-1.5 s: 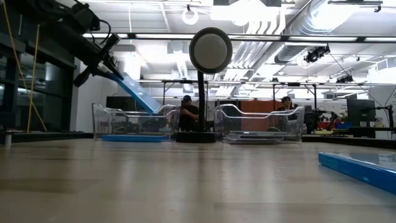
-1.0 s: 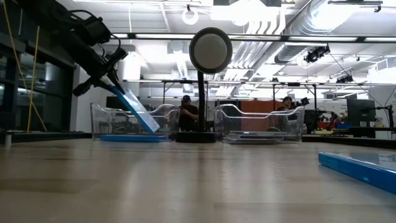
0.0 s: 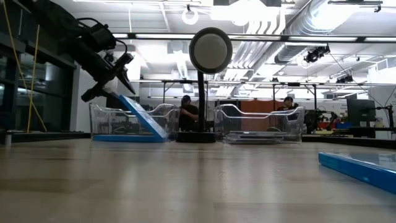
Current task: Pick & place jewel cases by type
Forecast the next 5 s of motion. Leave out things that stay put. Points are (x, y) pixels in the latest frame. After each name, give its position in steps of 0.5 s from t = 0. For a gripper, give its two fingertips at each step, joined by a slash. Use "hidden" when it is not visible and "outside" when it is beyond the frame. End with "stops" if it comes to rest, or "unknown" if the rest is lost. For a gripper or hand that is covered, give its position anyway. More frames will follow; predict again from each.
blue plastic disc case: (142, 116) (140, 122) (139, 128) (137, 134) stops
robot's left gripper: (127, 98)/(136, 89) (125, 99)/(139, 85) (120, 95)/(135, 82) (144, 56)/(146, 33) outside outside outside (203, 3)/outside (227, 20)/outside (210, 79)/(218, 2) (212, 82)/(222, 10)

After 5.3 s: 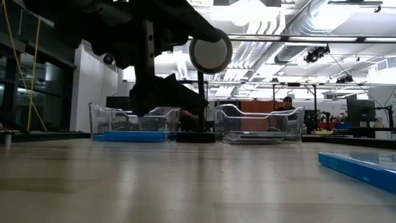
blue plastic disc case: (379, 169) (372, 170) (365, 173) (339, 179) (302, 179) (279, 173) (271, 166) (260, 160) (257, 159) (257, 160) (262, 160)
robot's left gripper: (211, 89)/(222, 19) (203, 123)/(217, 59) (203, 123)/(216, 59) (194, 125)/(206, 47) (177, 152)/(191, 73) (185, 160)/(210, 101) (187, 168)/(214, 130) (201, 157)/(225, 131) (200, 147)/(222, 116) (187, 156)/(209, 121) (199, 143)/(210, 121)
robot's right gripper: outside outside outside outside (355, 171)/(382, 185) (290, 156)/(309, 166) (297, 159)/(316, 169) (312, 165)/(331, 174) (312, 166)/(331, 174) (309, 165)/(328, 173) (303, 164)/(321, 172)

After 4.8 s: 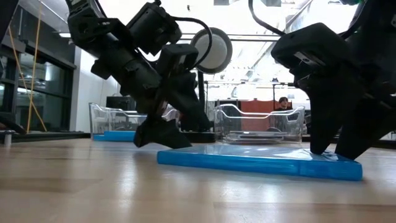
blue plastic disc case: (259, 160) (266, 161) (271, 160) (237, 130) (154, 104) (68, 147) stops
robot's left gripper: (196, 147)/(212, 119) (198, 139)/(206, 120) (199, 139)/(207, 120) (205, 108)/(212, 87) outside (235, 7)/outside (129, 61)/(135, 53) (66, 92)/(76, 87) (27, 115)/(38, 115) (24, 129)/(35, 128) (2, 130)/(14, 130)
robot's right gripper: (303, 164)/(321, 172) (303, 164)/(321, 172) (298, 162)/(316, 170) (302, 162)/(320, 170) (274, 150)/(291, 160) (275, 150)/(291, 160) (256, 138)/(270, 150) (198, 101)/(209, 116) (190, 93)/(198, 109) (184, 90)/(192, 104) (184, 90)/(191, 104)

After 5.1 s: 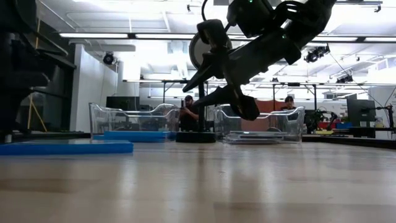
blue plastic disc case: (64, 147) (64, 147) (71, 147) (103, 147) (131, 147) (136, 147) (139, 148) (140, 148) (133, 142) (130, 125) (136, 122)
robot's left gripper: outside/(7, 128) outside outside/(5, 149) (50, 146)/(61, 148) (63, 149)/(73, 150) (69, 148)/(79, 149) (70, 148)/(81, 148) (85, 146)/(95, 145) (85, 146)/(95, 145) (87, 145)/(97, 145) (92, 144)/(102, 142)
robot's right gripper: (184, 91)/(191, 104) (184, 93)/(192, 106) (185, 94)/(193, 107) (188, 99)/(196, 111) (215, 131)/(225, 140) (191, 143)/(204, 157) (190, 147)/(203, 163) (185, 144)/(199, 161) (176, 118)/(189, 137) (163, 80)/(173, 104) (166, 90)/(173, 103)

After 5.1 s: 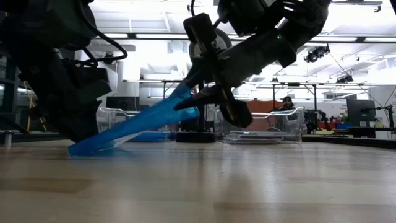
blue plastic disc case: (137, 123) (150, 96) (163, 66) (171, 27) (178, 0) hidden (179, 1) hidden hidden hidden hidden
robot's left gripper: (92, 144)/(102, 143) (80, 131)/(88, 130) (102, 74)/(106, 66) (123, 16)/(123, 2) outside outside outside outside outside outside outside
robot's right gripper: (169, 96)/(174, 104) (175, 99)/(175, 99) (187, 45)/(187, 45) outside outside outside outside outside outside outside outside

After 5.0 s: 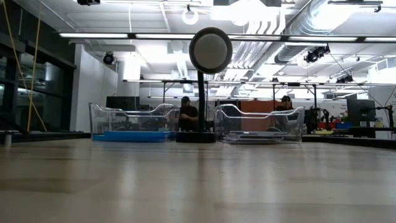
robot's right gripper: outside outside outside outside outside outside outside outside outside outside (229, 14)/(229, 14)

